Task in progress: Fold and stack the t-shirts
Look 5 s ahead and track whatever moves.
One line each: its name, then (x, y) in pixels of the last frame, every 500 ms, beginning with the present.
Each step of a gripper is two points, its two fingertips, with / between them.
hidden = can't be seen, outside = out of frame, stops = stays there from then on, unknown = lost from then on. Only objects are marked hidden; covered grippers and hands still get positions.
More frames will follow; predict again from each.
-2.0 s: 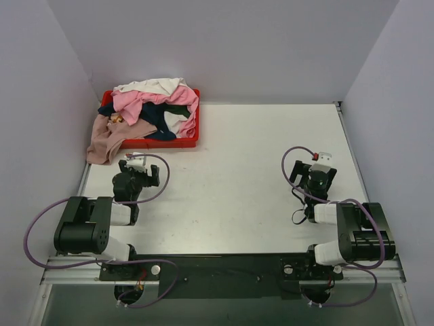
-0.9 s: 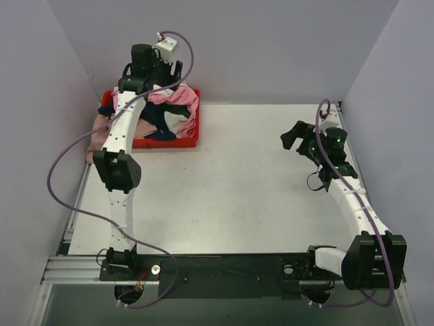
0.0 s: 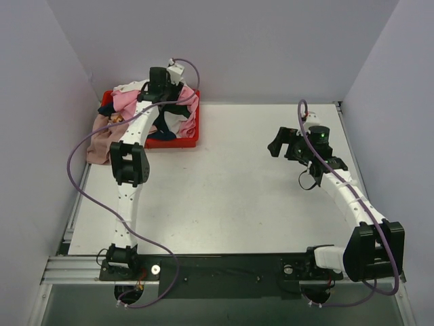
pink t-shirt: (156, 107) (156, 107) (156, 107) (156, 107) (156, 107) (156, 107) (156, 107) (156, 108) (159, 113) (162, 123) (166, 133)
white t-shirt: (153, 87) (153, 87) (154, 86) (154, 86) (153, 87) (153, 87) (153, 87) (153, 87) (155, 90) (157, 95) (157, 96)
robot's left gripper: (163, 92)/(175, 98) (159, 95)/(170, 102) (161, 99)/(161, 99) (159, 73)/(159, 73) (115, 17)/(133, 33) (167, 106)/(178, 118) (162, 93)/(172, 106) (165, 106)/(166, 106) (168, 103)/(168, 103) (171, 109)/(171, 109) (173, 115)/(173, 115)
robot's right gripper: (269, 146)/(291, 148) (267, 147)/(289, 148) (266, 147)/(288, 149) (266, 144)/(288, 144) (252, 142)/(275, 137) (254, 151)/(278, 145) (252, 157)/(276, 151) (251, 158)/(275, 152) (252, 157)/(276, 151) (213, 136)/(235, 123) (174, 138)/(191, 124)

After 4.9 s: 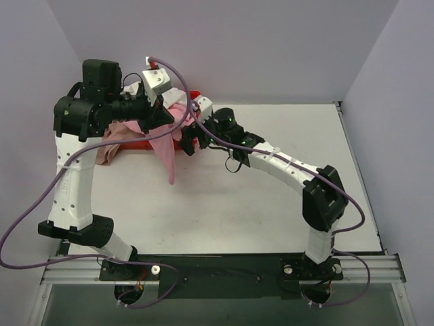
pink t-shirt: (163, 133) (182, 130) (197, 156) (212, 181) (221, 195) (220, 196) (224, 196) stops
robot's left gripper: (174, 119)/(174, 119) (154, 87)/(154, 87) (169, 80)/(169, 80) (183, 138)/(183, 138) (180, 194)/(180, 198) (158, 178)/(160, 193) (170, 177)/(167, 192) (187, 165)/(183, 177) (191, 168)/(185, 178) (187, 170)/(180, 178) (186, 170)/(179, 179)
robot's right gripper: (177, 144)/(195, 128) (191, 97)/(193, 96) (259, 100)/(262, 98) (241, 162)/(247, 157) (256, 182)/(267, 181) (243, 188)/(253, 191) (254, 178)/(255, 179) (260, 183)/(262, 183) stops

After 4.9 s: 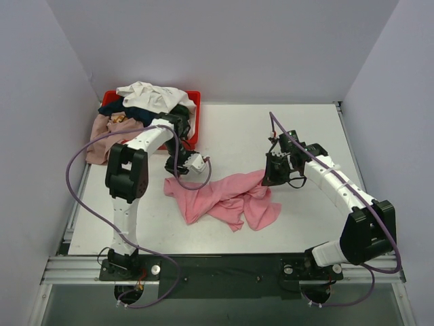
pink t-shirt: (224, 198) (225, 198) (251, 146) (248, 142) (243, 159) (258, 131) (278, 92) (275, 139) (267, 167) (272, 164) (275, 160)
robot's left gripper: (186, 170)/(179, 179) (175, 184)/(175, 184) (183, 121)/(183, 121) (163, 70)/(163, 70) (155, 112)/(155, 112) (180, 76)/(180, 76) (184, 34)/(184, 34) (144, 43)/(144, 43) (197, 109)/(197, 109) (212, 95)/(222, 106) (211, 157)/(210, 176)
robot's right gripper: (262, 184)/(264, 185) (268, 183)/(270, 183) (306, 119)/(308, 120) (332, 109)/(334, 110) (323, 169)/(325, 170) (349, 92)/(351, 93) (385, 54)/(387, 54) (364, 107)/(367, 107) (336, 127)/(338, 128) (329, 119)/(350, 131) (318, 196)/(340, 215)

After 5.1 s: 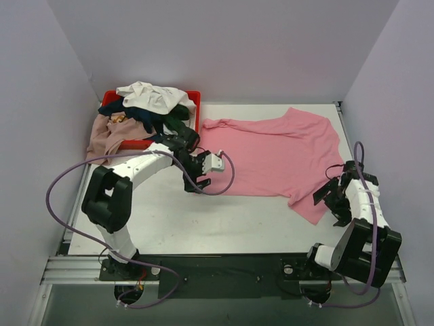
pink t-shirt: (275, 160) (275, 160) (275, 158) (285, 142) (296, 151) (285, 139) (277, 159) (270, 179) (266, 188) (265, 184) (265, 181)
robot's left gripper: (202, 174)/(202, 192) (202, 179)/(200, 198) (204, 183)/(204, 183) (205, 116)/(205, 116) (196, 78)/(196, 78) (212, 50)/(212, 50) (213, 81)/(213, 81) (199, 183)/(199, 183) (189, 202)/(189, 202) (190, 191)/(190, 191) (187, 187)/(187, 187)
robot's right gripper: (316, 205)/(335, 225) (316, 216)/(320, 222) (322, 201)/(323, 203) (395, 137)/(397, 139) (414, 103)/(416, 106) (402, 61)/(403, 63) (386, 117)/(387, 119) (334, 207)/(336, 209) (327, 207)/(328, 209) (322, 184)/(323, 186) (321, 180)/(323, 182)

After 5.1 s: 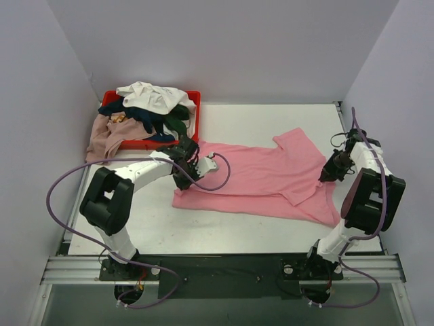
robot's left gripper: (187, 188)/(187, 188) (174, 152)/(183, 163) (184, 188)/(183, 203) (180, 205)/(180, 205) (180, 208)/(177, 224) (190, 200)/(187, 214) (187, 199)/(187, 199) (185, 191)/(188, 200) (197, 148)/(202, 159) (191, 149)/(196, 160) (196, 149)/(197, 161)
robot's right gripper: (320, 179)/(322, 181) (329, 172)/(342, 181) (323, 215)/(332, 230) (330, 220)/(331, 222) (335, 204)/(344, 217) (270, 199)/(272, 199) (268, 216)/(270, 217) (266, 212)/(269, 213) (299, 121)/(314, 127) (297, 142)/(304, 143) (302, 147)/(304, 147)

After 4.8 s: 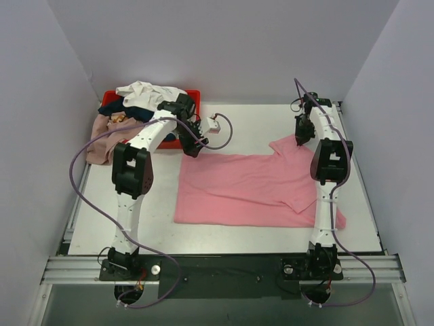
pink t-shirt: (264, 188) (262, 189) (262, 189) (258, 193) (255, 203) (256, 205) (256, 206) (256, 206) (256, 206) (256, 207) (253, 211)
robot's left gripper: (194, 146)/(197, 157) (203, 149)/(203, 160) (204, 158)/(204, 162) (198, 167)/(198, 167) (193, 178)/(193, 178) (188, 193)/(187, 209) (204, 188)/(202, 193) (196, 195)/(196, 197) (178, 206)/(177, 209) (182, 202)/(181, 213) (178, 209)/(178, 209)
robot's right gripper: (298, 145)/(300, 145) (307, 145)/(309, 145) (305, 151)/(307, 151) (312, 153)/(314, 153) (311, 186)/(313, 187) (311, 197)/(313, 198) (311, 197)/(313, 198) (312, 198)/(314, 199) (312, 198)/(314, 199) (311, 201)/(313, 202) (315, 217)/(317, 218)

